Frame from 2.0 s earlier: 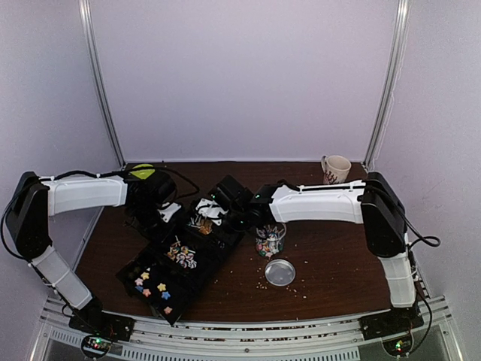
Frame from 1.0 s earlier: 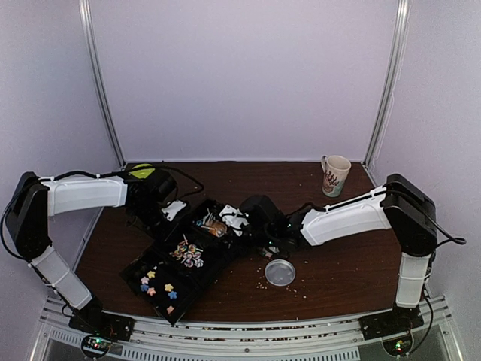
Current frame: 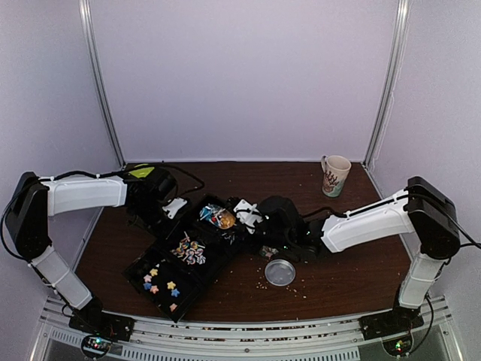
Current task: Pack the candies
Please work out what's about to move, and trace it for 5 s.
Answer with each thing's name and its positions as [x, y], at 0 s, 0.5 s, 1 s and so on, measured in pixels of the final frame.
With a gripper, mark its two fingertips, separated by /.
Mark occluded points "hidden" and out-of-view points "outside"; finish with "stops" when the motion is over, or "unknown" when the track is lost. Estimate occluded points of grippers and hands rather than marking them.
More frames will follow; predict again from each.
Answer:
metal scoop: [225, 220] [234, 213] [257, 202] [273, 209] [287, 223] [295, 232] [296, 233] [297, 234] [291, 233] [282, 229] [276, 220]
robot's right gripper: [235, 228]/[236, 226] [245, 223]/[246, 221] [268, 211]/[270, 209] [293, 224]/[295, 222] [304, 234]/[306, 232] [303, 238]/[305, 236] [307, 238]/[309, 236] [308, 238]/[310, 236] [304, 237]/[305, 234] [290, 232]/[291, 230] [291, 221]/[292, 218]

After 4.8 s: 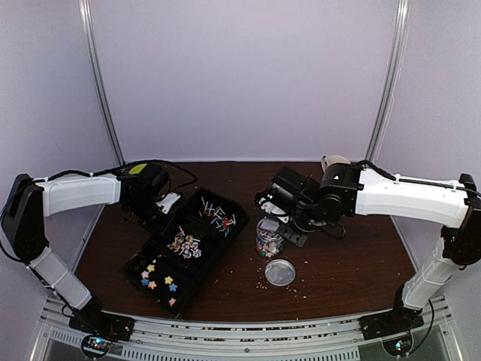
black three-compartment candy tray: [186, 250] [186, 250] [185, 249] [185, 249] [185, 249] [184, 250] [184, 251] [182, 253] [179, 255] [176, 256] [175, 255]
metal scoop: [276, 226] [276, 206] [274, 214] [282, 221] [273, 222] [258, 217] [243, 217] [226, 226] [212, 231] [205, 228] [203, 224]
robot's right gripper: [288, 227]/[290, 225] [287, 208]/[288, 206] [286, 218]/[287, 216] [293, 223]/[294, 221] [294, 229]/[295, 227] [287, 205]/[288, 202] [256, 217]/[257, 214] [249, 224]/[250, 221] [241, 231]/[242, 229] [225, 235]/[226, 232] [212, 232]/[213, 230]

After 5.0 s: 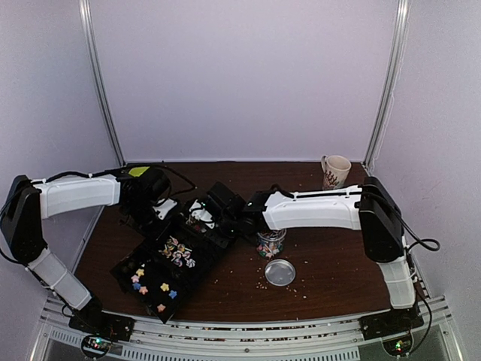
black three-compartment candy tray: [175, 255] [178, 252] [181, 250] [181, 249] stops
metal scoop: [203, 224] [211, 223] [217, 220] [230, 215] [248, 210] [267, 205] [285, 216] [296, 227] [295, 228] [294, 230] [281, 226]
robot's left gripper: [164, 241]/[166, 242] [167, 237]/[169, 238] [169, 234]/[171, 235] [169, 234]/[171, 235] [168, 233]/[170, 234] stops
robot's right gripper: [212, 232]/[213, 230] [218, 231]/[219, 229] [224, 228]/[226, 226] [230, 216]/[231, 214] [241, 207]/[243, 206] [274, 210]/[275, 208] [301, 226]/[303, 224] [309, 233]/[311, 231] [310, 237]/[312, 235] [311, 235]/[313, 233] [285, 225]/[287, 222]

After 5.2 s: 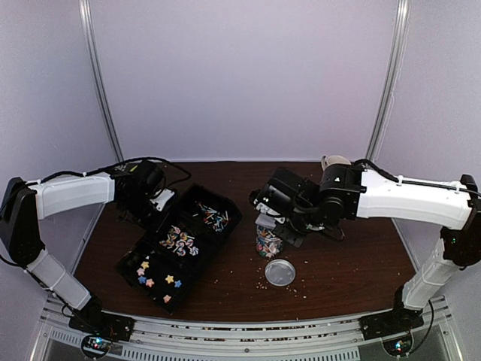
black three-compartment candy tray: [179, 246] [179, 246] [179, 246] [178, 246] [177, 245] [177, 244] [173, 238] [183, 218] stops
metal scoop: [274, 224] [277, 232] [275, 229] [279, 219] [285, 209] [291, 198] [304, 199] [315, 196] [318, 201] [319, 207] [322, 210]
robot's left gripper: [165, 232]/[167, 232] [165, 232]/[167, 232] [165, 232]/[167, 232] [165, 232]/[167, 232] [165, 232]/[167, 232] [163, 231]/[165, 232] [159, 227]/[161, 227] [172, 205]/[174, 205] [170, 211]/[171, 211] [169, 211]/[171, 211] [165, 214]/[168, 214]
robot's right gripper: [285, 224]/[286, 221] [290, 231]/[291, 228] [288, 227]/[289, 224] [288, 230]/[289, 228] [292, 232]/[293, 229] [302, 202]/[304, 200] [314, 204]/[316, 203] [323, 202]/[325, 201] [322, 210]/[324, 210] [324, 214]/[326, 214] [327, 214]/[329, 213]

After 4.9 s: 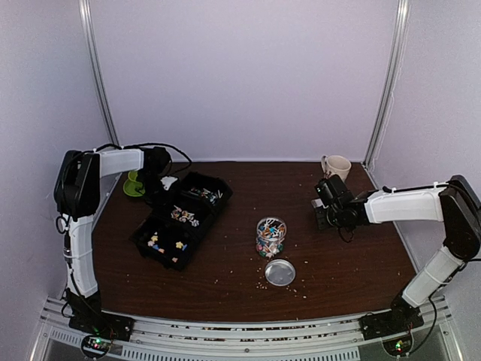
robot's left gripper: [166, 214]/[168, 215] [158, 212]/[164, 214] [150, 205]/[161, 208] [143, 192]/[159, 195] [138, 185]/[162, 188] [143, 179]/[168, 182] [144, 179]/[168, 183] [147, 180]/[171, 184] stops
robot's right gripper: [326, 215]/[328, 214] [331, 212]/[333, 212] [326, 210]/[328, 209] [327, 213]/[331, 213] [325, 214]/[332, 213] [290, 193]/[311, 183] [282, 158]/[309, 140] [269, 231]/[284, 202] [268, 271]/[273, 244] [272, 285]/[277, 263] [277, 287]/[281, 270]

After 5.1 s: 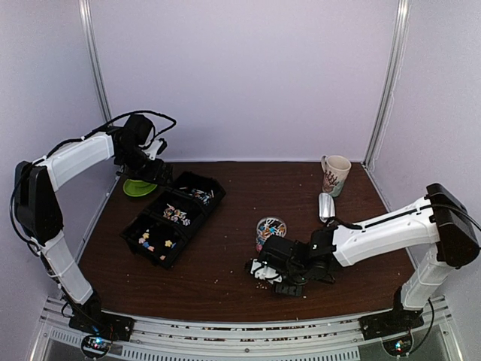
round metal jar lid: hidden hidden hidden [245, 251] [241, 252] [234, 253] [229, 257] [227, 263] stops
robot's left gripper: [149, 180]/[173, 184] [149, 180]/[173, 184] [150, 180]/[174, 184] [159, 162]/[181, 170] [189, 174]/[201, 197] [206, 205]/[203, 238] [215, 227]/[208, 258] [218, 236]/[210, 263] [220, 244]/[212, 266] [220, 250]/[214, 265] [218, 258]/[216, 264]
robot's right gripper: [278, 288]/[281, 271] [281, 285]/[282, 283] [278, 287]/[278, 287] [252, 268]/[252, 268] [240, 261]/[240, 261] [238, 260]/[238, 260] [236, 268]/[236, 268] stops

